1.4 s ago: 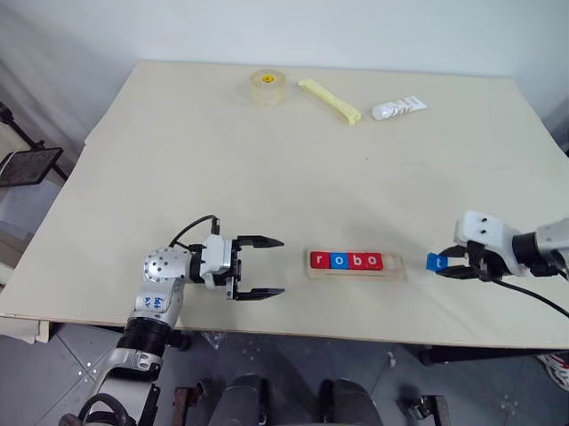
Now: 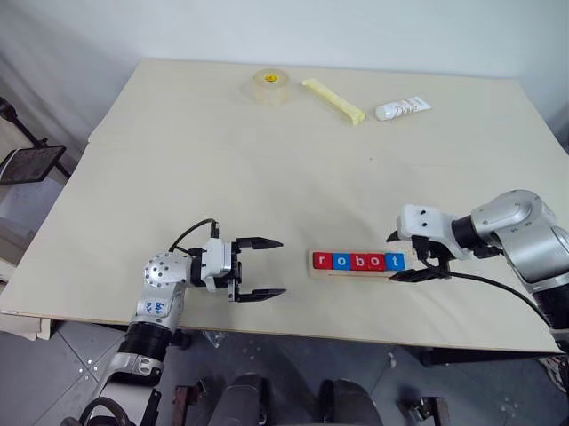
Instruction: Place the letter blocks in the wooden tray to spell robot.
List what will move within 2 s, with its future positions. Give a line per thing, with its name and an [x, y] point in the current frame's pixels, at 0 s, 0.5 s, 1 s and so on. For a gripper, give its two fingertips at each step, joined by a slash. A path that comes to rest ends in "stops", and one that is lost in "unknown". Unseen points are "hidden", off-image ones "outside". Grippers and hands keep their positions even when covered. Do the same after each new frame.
left gripper: [284, 244]/[286, 290] [284, 244]/[286, 289] [284, 243]/[286, 289] [279, 240]/[282, 284] [257, 227]/[263, 271]
right gripper: [386, 241]/[389, 278] [411, 247]/[410, 272] [402, 256]/[402, 260] [406, 251]/[405, 262] [453, 248]/[447, 282]

